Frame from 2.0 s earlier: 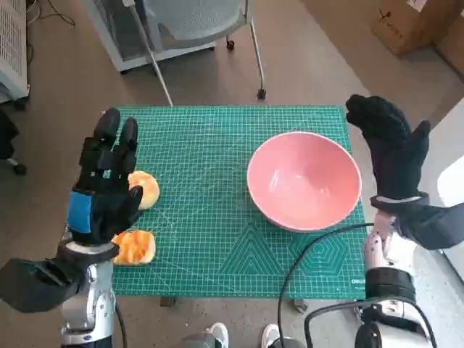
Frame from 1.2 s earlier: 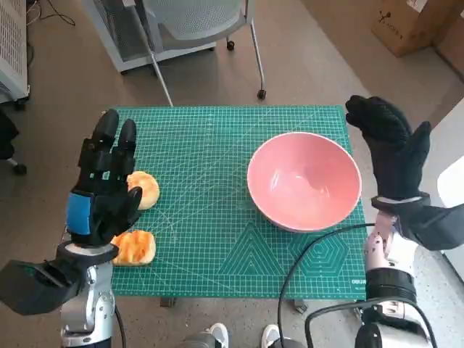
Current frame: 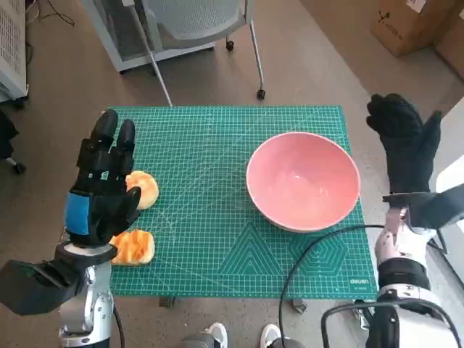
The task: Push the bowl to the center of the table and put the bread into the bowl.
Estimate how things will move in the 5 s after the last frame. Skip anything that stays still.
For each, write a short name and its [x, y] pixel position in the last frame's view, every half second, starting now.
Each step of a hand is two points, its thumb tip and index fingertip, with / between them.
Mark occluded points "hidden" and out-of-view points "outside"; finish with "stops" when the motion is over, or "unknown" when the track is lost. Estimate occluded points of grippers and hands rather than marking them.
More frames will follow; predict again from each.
pink bowl: [304, 182] [304, 182] [296, 185] [285, 188] [270, 191] [250, 191] [234, 194] stops
hand on the left: [137, 189]/[128, 122] [136, 190]/[128, 123] [131, 195]/[121, 128] [125, 200]/[112, 133] [119, 206]/[104, 139] [115, 213]/[97, 145] [112, 214]/[91, 149] [112, 214]/[88, 149] [116, 229]/[78, 144] [125, 260]/[108, 168] [125, 268]/[125, 184]
hand on the right: [438, 113]/[391, 96] [420, 120]/[379, 113] [399, 124]/[360, 119] [378, 127]/[340, 124] [355, 125]/[319, 123] [336, 117]/[300, 117] [322, 112]/[285, 112] [334, 104]/[296, 104] [375, 80]/[330, 71] [381, 80]/[334, 67] [380, 78]/[330, 65]

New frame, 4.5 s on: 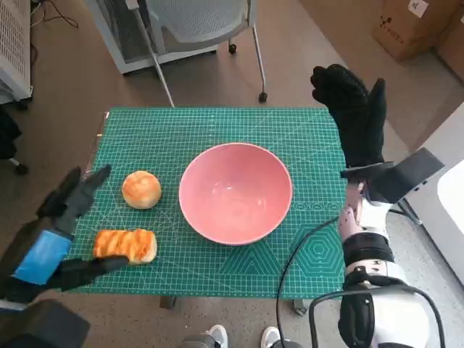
long ridged bread: [124, 247] [124, 247] [124, 247] [124, 247] [124, 247] [124, 246] [123, 244] [122, 242] [120, 241] [117, 215] [141, 169]
hand on the left: [125, 260]/[108, 168] [125, 268]/[125, 184] [125, 275]/[141, 200] [125, 279]/[146, 209] [124, 279]/[144, 214] [122, 273]/[146, 218] [123, 268]/[146, 220] [123, 264]/[145, 222] [121, 262]/[145, 220] [119, 239]/[146, 195] [137, 193]/[170, 151]

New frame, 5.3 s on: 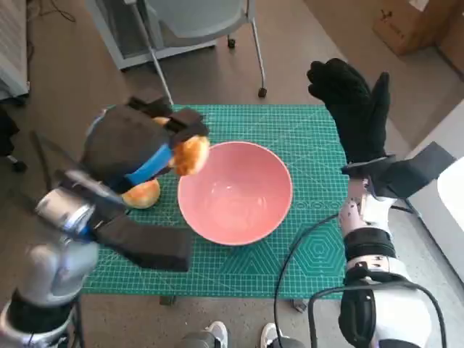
long ridged bread: [178, 146] [214, 157] [221, 165] [222, 186] [218, 208] [223, 203] [235, 192] [237, 188] stops
hand on the left: [168, 169]/[205, 131] [203, 174]/[241, 142] [211, 183]/[248, 147] [211, 189]/[249, 141] [200, 192]/[239, 125] [146, 201]/[168, 119] [120, 221]/[138, 144] [116, 220]/[141, 156] [122, 212]/[148, 150] [130, 204]/[154, 144] [135, 204]/[157, 149]
hand on the right: [385, 74]/[333, 61] [392, 75]/[338, 62] [398, 80]/[345, 64] [399, 81]/[345, 65] [395, 80]/[342, 65] [393, 81]/[340, 67] [394, 83]/[340, 69] [394, 79]/[339, 65] [398, 77]/[343, 63] [404, 76]/[348, 62] [408, 77]/[352, 62]

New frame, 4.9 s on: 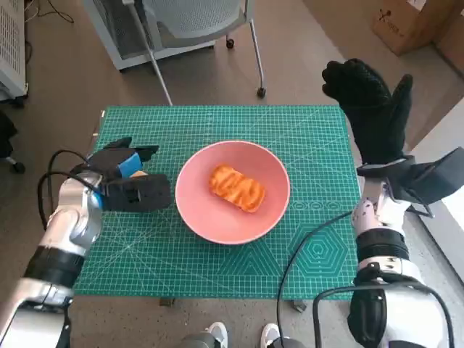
round bread bun: [139, 190] [139, 190] [139, 190] [139, 190] [138, 190] [134, 187] [130, 175] [139, 157] [175, 150] [200, 154] [221, 161]
hand on the left: [135, 204]/[157, 148] [135, 204]/[157, 155] [135, 204]/[157, 162] [134, 204]/[156, 168] [133, 204]/[154, 171] [128, 202]/[149, 170] [125, 191]/[146, 160] [134, 175]/[157, 142] [165, 166]/[194, 132] [188, 169]/[219, 133] [207, 175]/[240, 138]
hand on the right: [408, 77]/[352, 62] [409, 79]/[353, 63] [411, 80]/[354, 64] [410, 83]/[354, 66] [408, 83]/[352, 67] [407, 84]/[351, 66] [405, 84]/[351, 67] [401, 85]/[348, 70] [401, 84]/[347, 70] [404, 86]/[350, 70] [407, 88]/[354, 70]

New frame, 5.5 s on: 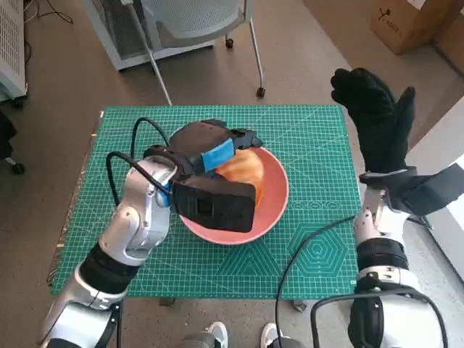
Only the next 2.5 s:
round bread bun: [243, 168] [252, 169] stops
hand on the left: [226, 181]/[260, 143] [215, 182]/[245, 124] [171, 163]/[165, 89] [124, 154]/[100, 88] [113, 159]/[95, 97] [115, 160]/[98, 98]
hand on the right: [411, 90]/[357, 70] [403, 89]/[352, 70] [391, 86]/[341, 69] [385, 78]/[332, 63] [380, 70]/[326, 56] [371, 68]/[319, 55]

